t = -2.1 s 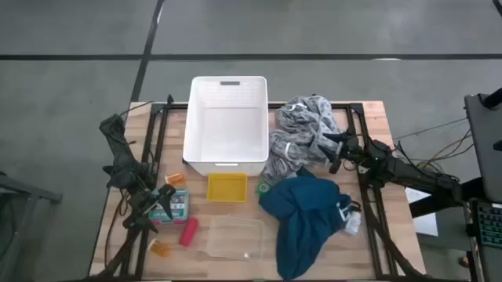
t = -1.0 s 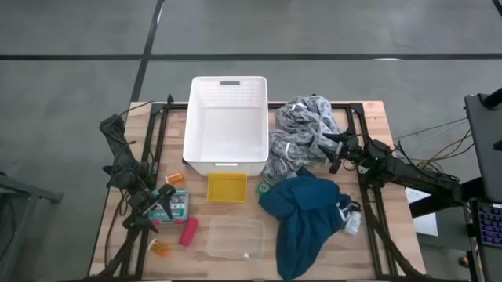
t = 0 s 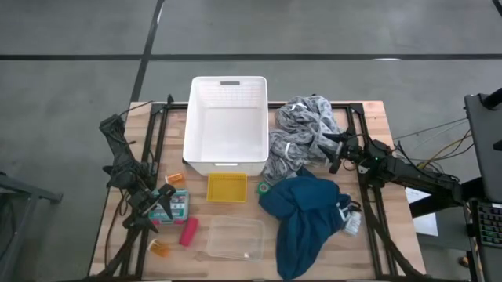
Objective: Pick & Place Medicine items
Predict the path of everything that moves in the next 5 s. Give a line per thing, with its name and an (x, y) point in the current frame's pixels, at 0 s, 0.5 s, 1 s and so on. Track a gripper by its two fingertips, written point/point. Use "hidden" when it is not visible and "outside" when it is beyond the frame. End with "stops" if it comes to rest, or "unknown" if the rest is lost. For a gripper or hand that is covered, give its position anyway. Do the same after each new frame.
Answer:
robot's right gripper: (317, 145)/(322, 135) (317, 145)/(322, 135) (317, 145)/(322, 135) (317, 145)/(322, 135) (321, 149)/(323, 137) (322, 148)/(323, 137) (322, 148)/(323, 137) (326, 147)/(328, 134) (330, 158)/(329, 144) (328, 152)/(326, 138) (306, 176)/(298, 163)

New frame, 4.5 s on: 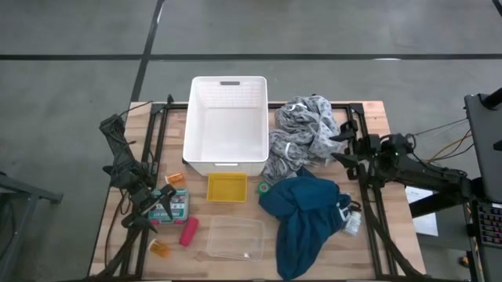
robot's right gripper: (328, 152)/(326, 138) (306, 176)/(298, 163) (290, 195)/(285, 181) (270, 206)/(268, 191) (260, 209)/(259, 195) (262, 202)/(264, 188) (261, 197)/(264, 184) (258, 191)/(262, 180) (258, 188)/(262, 176) (259, 191)/(262, 179) (261, 191)/(265, 179)

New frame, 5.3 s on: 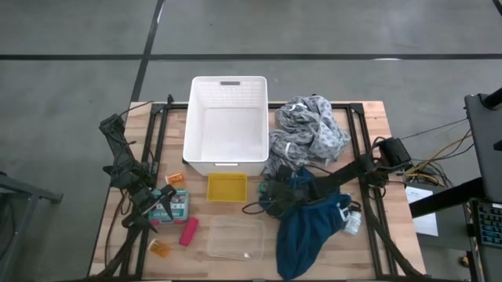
green bandage roll: (264, 189) (264, 189) (264, 189) (264, 189) (264, 189) (264, 189) (262, 188) (257, 187) (252, 185) stops
robot's right gripper: (261, 191)/(265, 179) (260, 193)/(265, 177) (260, 194)/(266, 177) (261, 195)/(266, 178) (261, 195)/(266, 178) (261, 193)/(265, 180) (262, 191)/(265, 182) (259, 189)/(261, 180) (251, 188)/(254, 179) (244, 194)/(245, 183) (239, 195)/(241, 184)

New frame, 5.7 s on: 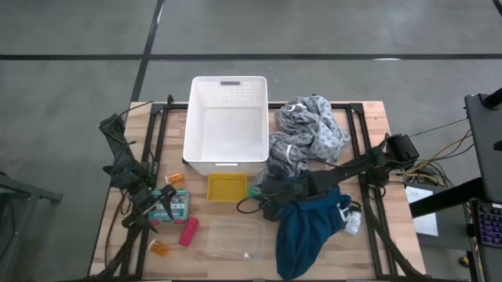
green bandage roll: (255, 192) (259, 193) (261, 195) (260, 196) (258, 196) (253, 199) stops
robot's right gripper: (255, 197)/(257, 187) (260, 197)/(261, 188) (259, 200)/(261, 191) (258, 200)/(260, 189) (257, 201)/(260, 187) (255, 198)/(258, 184) (251, 202)/(252, 187) (248, 204)/(249, 192) (246, 207)/(247, 195) (249, 206)/(251, 194) (250, 206)/(252, 194)

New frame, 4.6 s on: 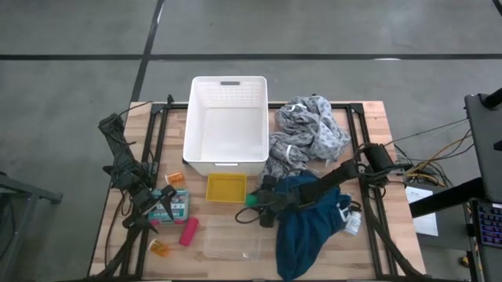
green bandage roll: (252, 201) (251, 201) (251, 201) (250, 199) (247, 195) (242, 192) (234, 191) (230, 190) stops
robot's right gripper: (249, 206)/(251, 194) (250, 206)/(252, 194) (251, 205)/(252, 195) (250, 203)/(251, 194) (248, 200)/(249, 190) (242, 197)/(243, 186) (234, 196)/(236, 185) (230, 194)/(231, 184) stops

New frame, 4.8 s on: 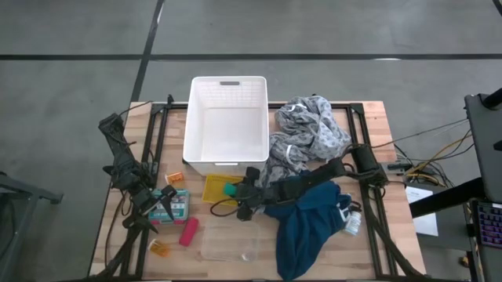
robot's right gripper: (230, 192)/(233, 183) (229, 195)/(233, 181) (229, 195)/(233, 181) (228, 194)/(232, 179) (237, 186)/(241, 172) (255, 185)/(260, 170) (277, 187)/(280, 173) (293, 184)/(294, 171) (297, 189)/(296, 179) stops

